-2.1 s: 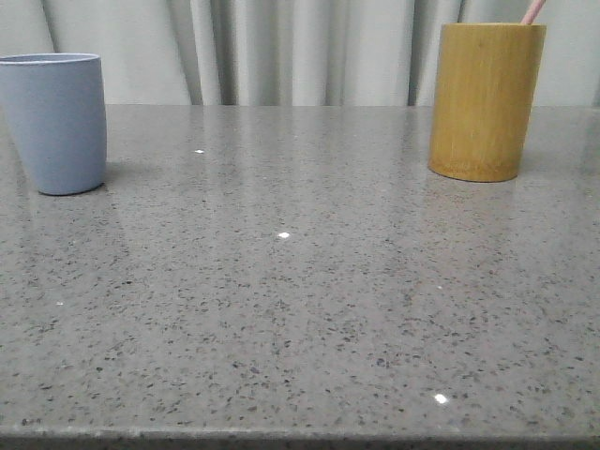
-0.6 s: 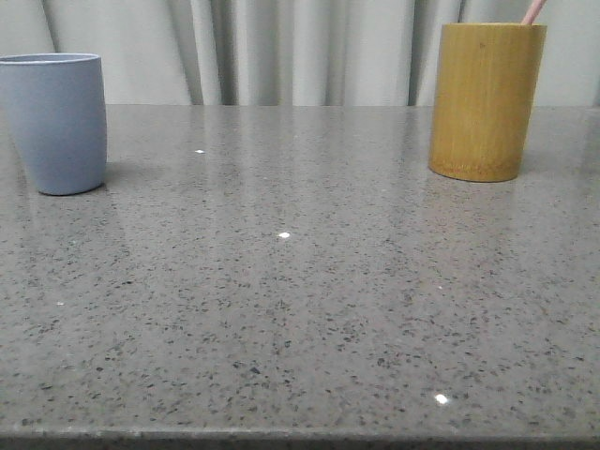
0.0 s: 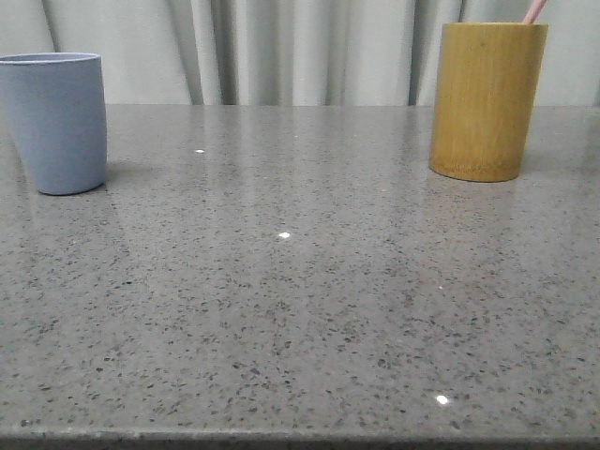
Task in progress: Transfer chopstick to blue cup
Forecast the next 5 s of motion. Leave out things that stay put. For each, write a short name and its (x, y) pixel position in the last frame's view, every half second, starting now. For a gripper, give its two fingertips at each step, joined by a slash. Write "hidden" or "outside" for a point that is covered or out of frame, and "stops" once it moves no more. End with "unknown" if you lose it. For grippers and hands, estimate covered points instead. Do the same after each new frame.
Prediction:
blue cup: (56, 123) (56, 123) (56, 123) (73, 113) (114, 88) (155, 63) (197, 61) (241, 95) (267, 115) (273, 117) (277, 119)
left gripper: outside outside outside (17, 19)/(29, 13) (59, 18)/(73, 11) (101, 17)/(116, 10) (144, 30)/(161, 22) (189, 63)/(208, 56) (216, 86)/(239, 78) (218, 68)/(259, 61) outside

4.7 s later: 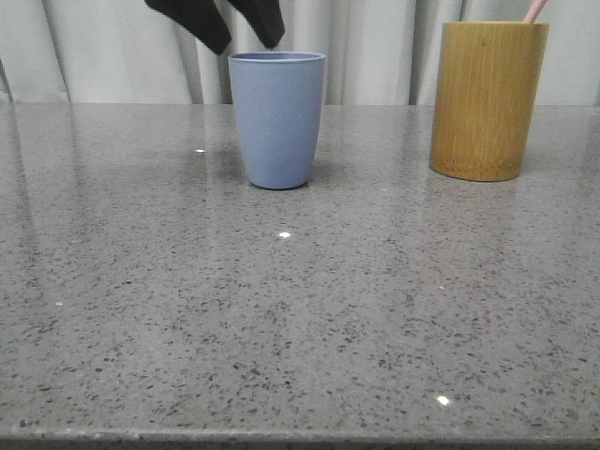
pink chopstick: (520, 37) (520, 37) (520, 37) (520, 37) (520, 37) (520, 37) (520, 37) (526, 34) (502, 19) (471, 0) hidden

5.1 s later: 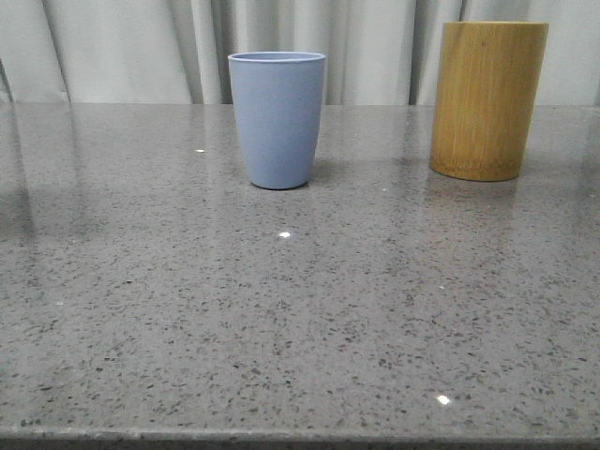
pink chopstick: hidden (300, 8) (318, 36) (319, 45) stops

